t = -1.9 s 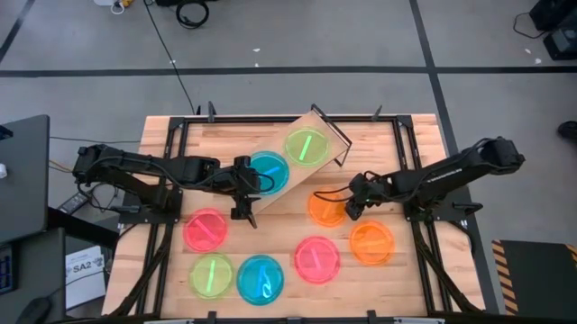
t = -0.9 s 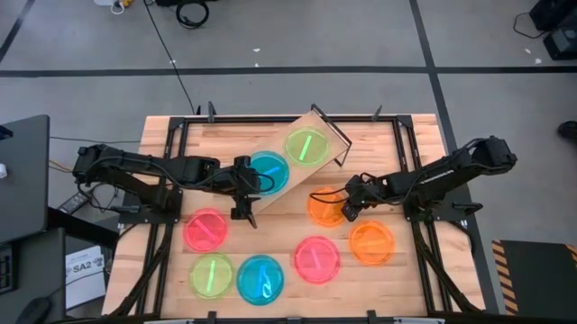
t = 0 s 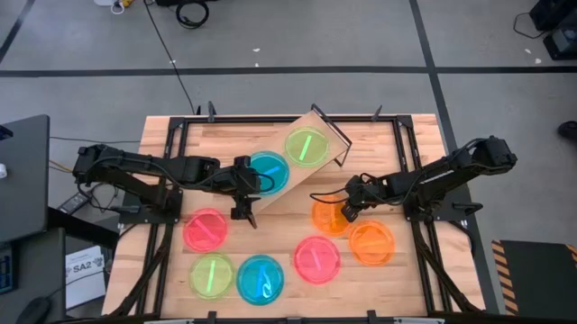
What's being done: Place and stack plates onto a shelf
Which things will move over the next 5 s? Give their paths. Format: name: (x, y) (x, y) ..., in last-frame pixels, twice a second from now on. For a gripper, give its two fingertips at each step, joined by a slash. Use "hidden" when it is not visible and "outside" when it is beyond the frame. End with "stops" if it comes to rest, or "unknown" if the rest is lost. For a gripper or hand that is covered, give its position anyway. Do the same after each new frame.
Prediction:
orange plate: (332, 215) (332, 218) (325, 215) (321, 197) (320, 164) (319, 132) (312, 131) (307, 137) (307, 140) (307, 143) (307, 146)
robot's right gripper: (346, 203)/(347, 203) (345, 204)/(345, 204) (339, 197)/(339, 197) (337, 186)/(337, 186) (337, 149)/(337, 149) (344, 117)/(344, 117) (329, 125)/(330, 125) (325, 129)/(325, 128) stops

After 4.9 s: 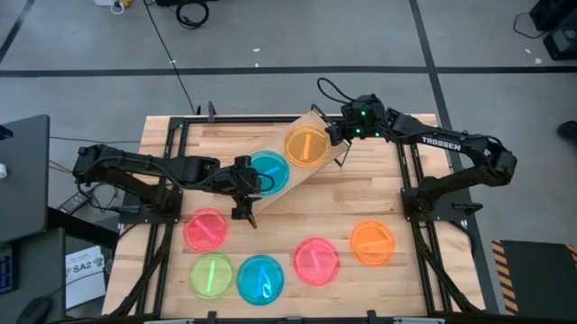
robot's left gripper: (262, 184)/(261, 197) (262, 184)/(262, 197) (267, 182)/(267, 196) (264, 190)/(263, 206) (244, 228)/(241, 244) (231, 255)/(228, 271) (226, 258)/(224, 272) (226, 251)/(223, 263) (218, 242)/(214, 254) (224, 246)/(220, 256) (226, 251)/(222, 261)

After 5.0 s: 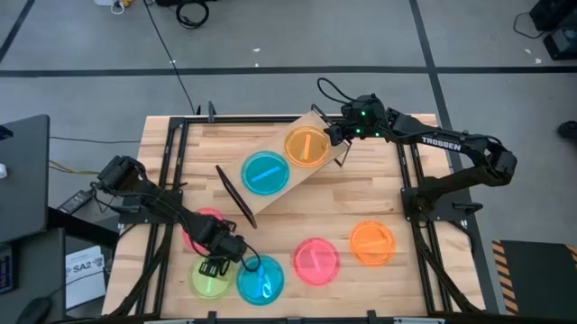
green plate: (211, 275) (211, 275) (214, 274) (215, 274) (215, 278) (217, 282) (214, 285) (211, 289) (213, 290) (241, 274) (270, 220)
robot's left gripper: (226, 251)/(222, 261) (226, 252)/(222, 261) (225, 253)/(223, 257) (224, 255)/(224, 256) (223, 257)/(223, 257) (222, 259)/(222, 259) (219, 262)/(219, 263) (214, 265)/(214, 265) (212, 266)/(212, 266) (237, 248)/(237, 248) (259, 202)/(259, 202)

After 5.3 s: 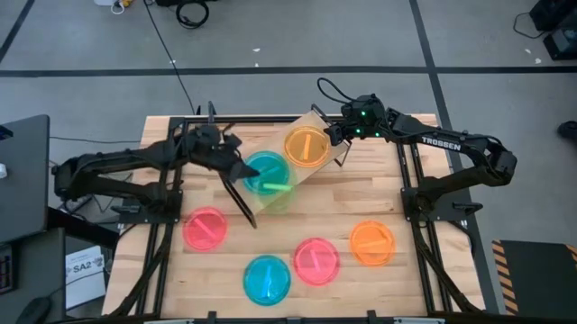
green plate: (276, 187) (266, 169) (264, 168) (262, 167) (262, 167) (263, 170) stops
robot's left gripper: (259, 174)/(259, 174) (247, 161)/(247, 161) (245, 160)/(245, 160) (243, 159)/(244, 160) (243, 159)/(244, 160) (242, 159)/(245, 160) (241, 158)/(246, 160) (240, 155)/(245, 158) (240, 155)/(245, 158) (240, 156)/(245, 158) (244, 163)/(249, 167)
robot's right gripper: (324, 130)/(329, 128) (324, 130)/(329, 128) (324, 130)/(329, 128) (324, 130)/(329, 128) (324, 130)/(329, 128) (324, 130)/(329, 128) (324, 130)/(329, 128) (324, 129)/(328, 126) (335, 148)/(336, 143) (349, 194)/(350, 187) (354, 219)/(354, 210)

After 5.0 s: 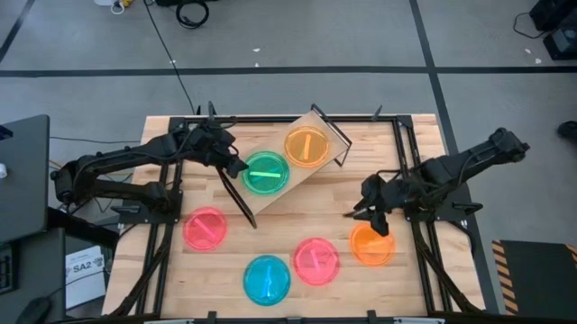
orange plate: (371, 243) (371, 243) (371, 243) (371, 243) (371, 243) (371, 243) (369, 244) (368, 250) (366, 255) (351, 239) (332, 217)
robot's left gripper: (244, 163)/(249, 167) (253, 153)/(257, 156) stops
robot's right gripper: (354, 219)/(354, 210) (364, 220)/(366, 212) (371, 221)/(374, 214) (372, 225)/(375, 218) (372, 226)/(375, 219) (373, 224)/(374, 222) (373, 225)/(374, 225) (371, 230)/(371, 230) (371, 235)/(371, 235) (365, 233)/(365, 233) (347, 199)/(347, 199)

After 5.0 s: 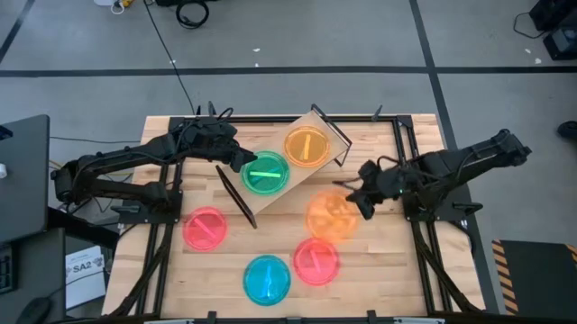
orange plate: (332, 217) (317, 174) (314, 140) (318, 124) (302, 135) (304, 138) (305, 142) (306, 143) stops
robot's right gripper: (347, 199)/(347, 199) (337, 161)/(338, 161) (338, 132)/(338, 132) (341, 120)/(341, 120) (322, 128)/(322, 128) (325, 132)/(325, 132) (326, 134)/(326, 134) (326, 134)/(327, 134) (326, 134)/(327, 134) (323, 134)/(328, 132) (321, 133)/(331, 129)

